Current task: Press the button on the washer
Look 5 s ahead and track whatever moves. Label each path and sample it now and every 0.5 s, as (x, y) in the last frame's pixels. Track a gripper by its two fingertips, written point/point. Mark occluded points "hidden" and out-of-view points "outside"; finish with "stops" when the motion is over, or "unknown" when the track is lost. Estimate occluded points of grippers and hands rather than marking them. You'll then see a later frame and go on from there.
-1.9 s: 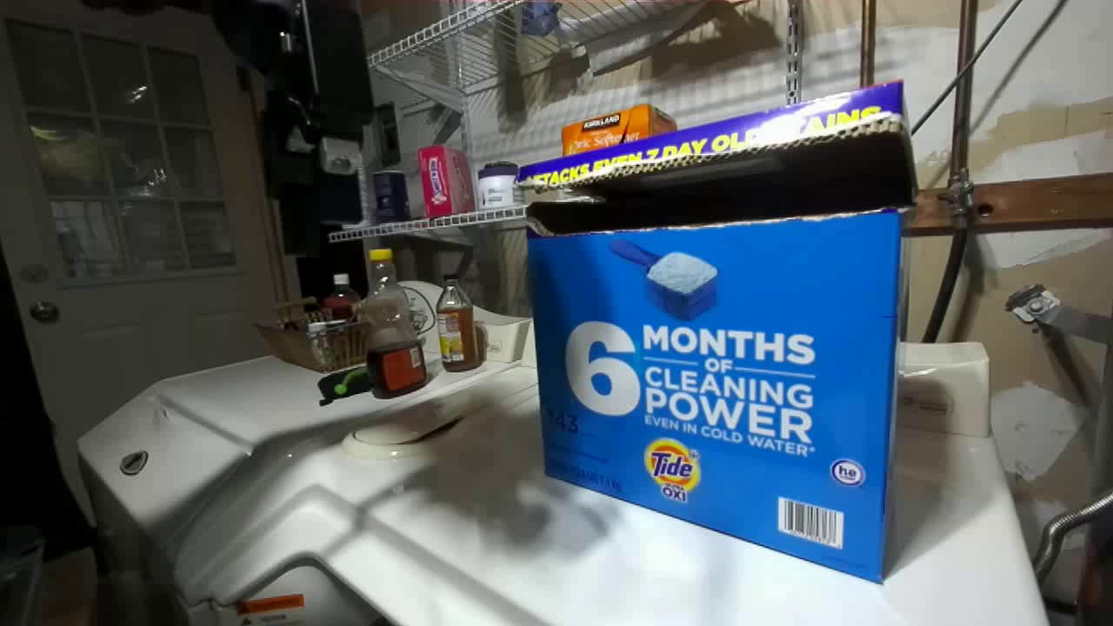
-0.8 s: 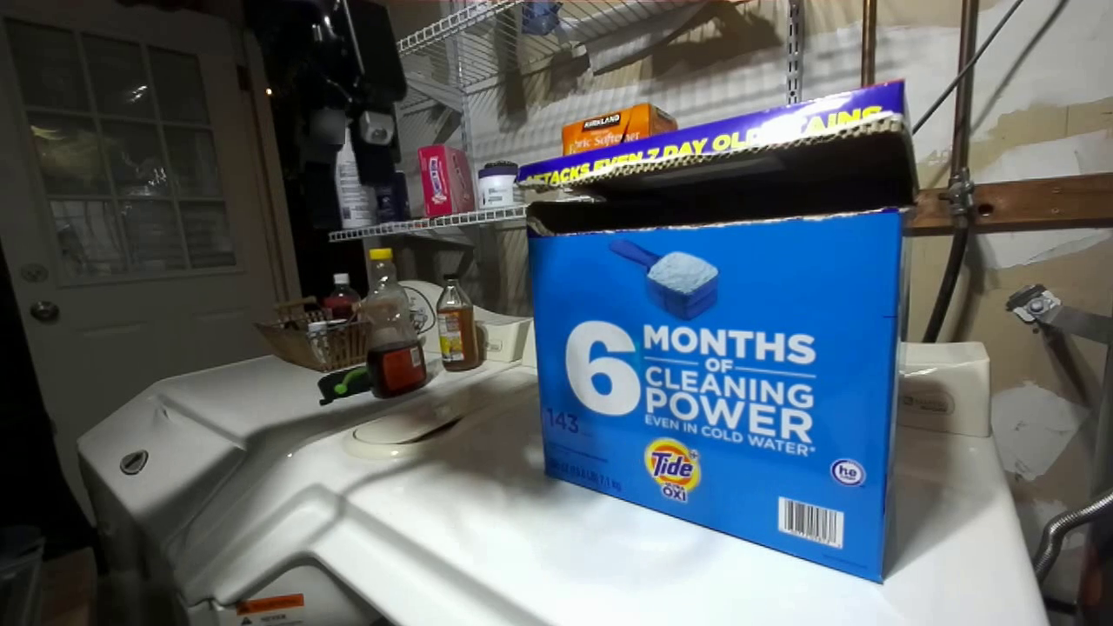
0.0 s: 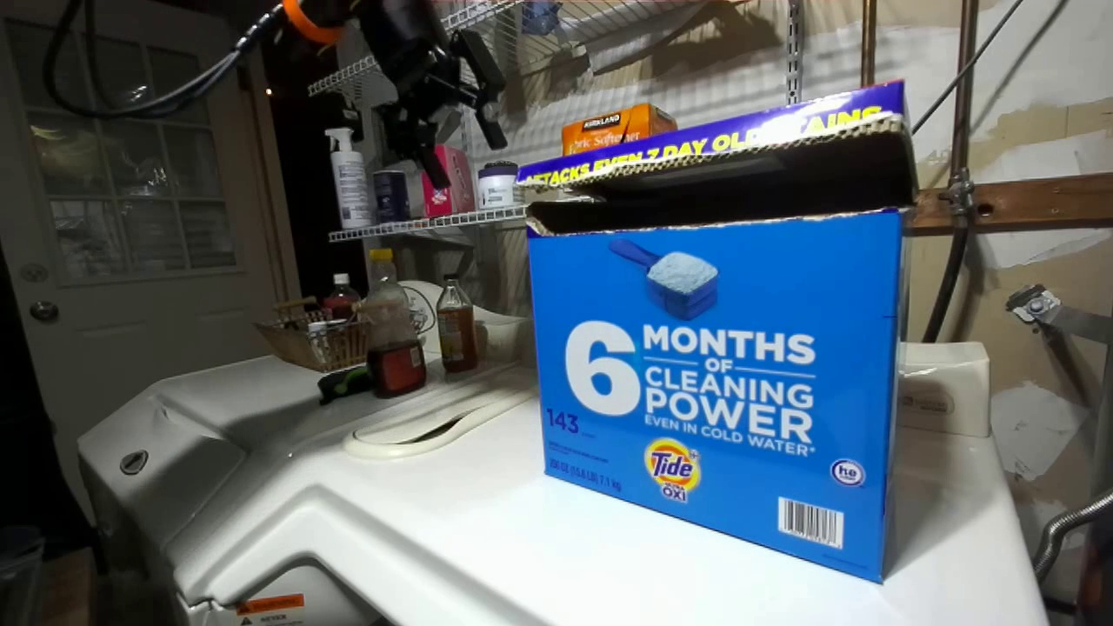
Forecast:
gripper: (497, 148)/(446, 183) (536, 160)/(487, 197) (573, 184)/(528, 228) (591, 194)/(554, 243) (592, 191)/(556, 240) (609, 223)/(578, 262) (638, 282)/(626, 295) (652, 307)/(651, 308) (668, 312)/(668, 312) (667, 317)/(667, 317) (672, 321)/(672, 321)

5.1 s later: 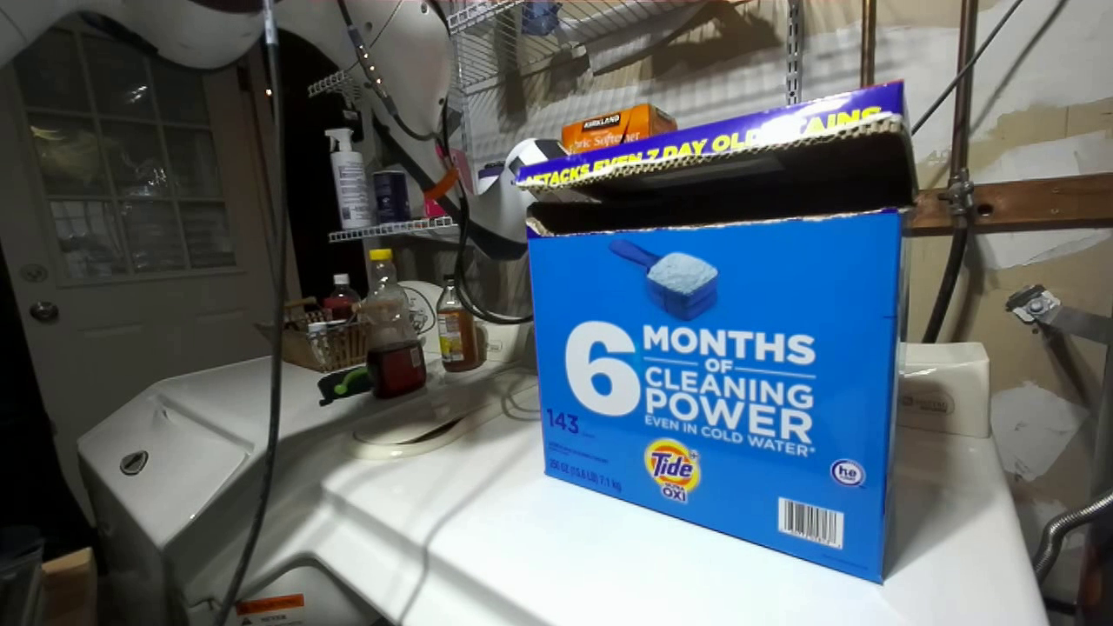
gripper: (672, 321)/(672, 321) (672, 322)/(671, 322) (667, 323)/(667, 323) (665, 324)/(665, 324) (666, 323)/(666, 323) (668, 323)/(667, 323) (662, 312)/(662, 312) (657, 268)/(657, 268) (652, 285)/(652, 286) (677, 294)/(676, 294) (661, 300)/(661, 301)

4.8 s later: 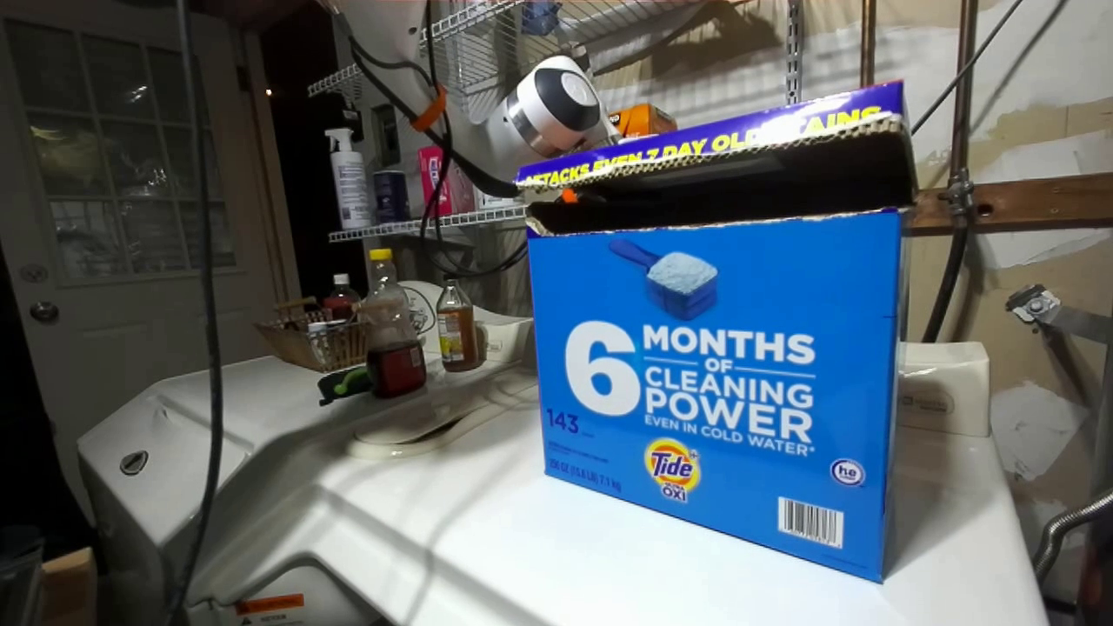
gripper: (670, 297)/(669, 297) (662, 299)/(662, 299) (659, 308)/(659, 308) (658, 322)/(658, 322) (665, 324)/(665, 324) (670, 323)/(669, 323) (670, 323)/(669, 323) (669, 323)/(669, 323) (669, 327)/(669, 327) (679, 317)/(678, 317) (649, 256)/(641, 258)

